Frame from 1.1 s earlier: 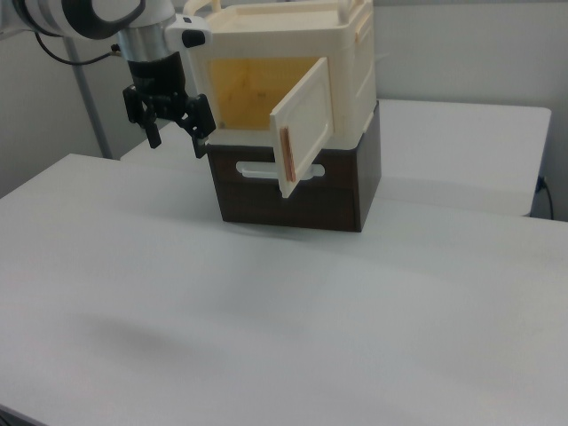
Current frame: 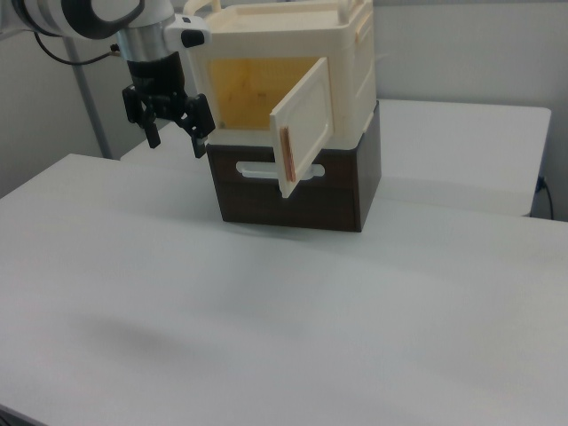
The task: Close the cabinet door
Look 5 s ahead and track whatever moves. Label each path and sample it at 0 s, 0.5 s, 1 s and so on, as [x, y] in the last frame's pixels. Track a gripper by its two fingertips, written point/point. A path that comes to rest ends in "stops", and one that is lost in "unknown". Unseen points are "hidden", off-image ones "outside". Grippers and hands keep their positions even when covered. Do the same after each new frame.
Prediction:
cream cabinet door with orange handle: [303, 124] [303, 124] [303, 124] [303, 124] [303, 124] [298, 123] [285, 119] [272, 115] [269, 109] [270, 103] [271, 97]
gripper: [201, 155]/[159, 147] [202, 153]/[160, 146] [233, 145]/[186, 140] [290, 127]/[260, 124] [311, 124]/[311, 124] [322, 152]/[321, 151] [315, 153]/[314, 152] [282, 133]/[281, 133] [270, 113]/[269, 113] [283, 103]/[283, 103] [284, 102]/[284, 102]

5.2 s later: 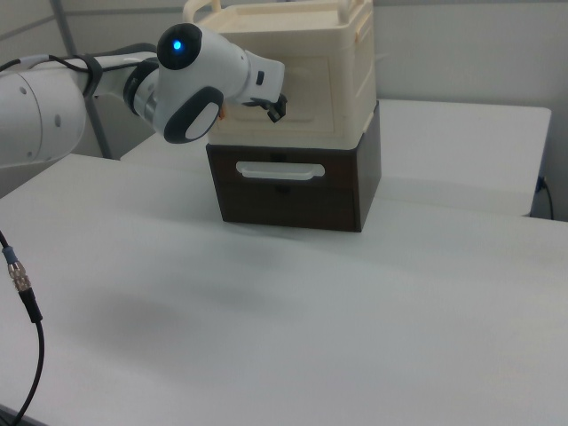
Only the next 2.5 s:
gripper: [283, 103]/[283, 103] [270, 132]/[269, 131] [245, 171]/[244, 170] [211, 173]/[201, 168] [186, 163]/[149, 153] [208, 165]/[170, 154]

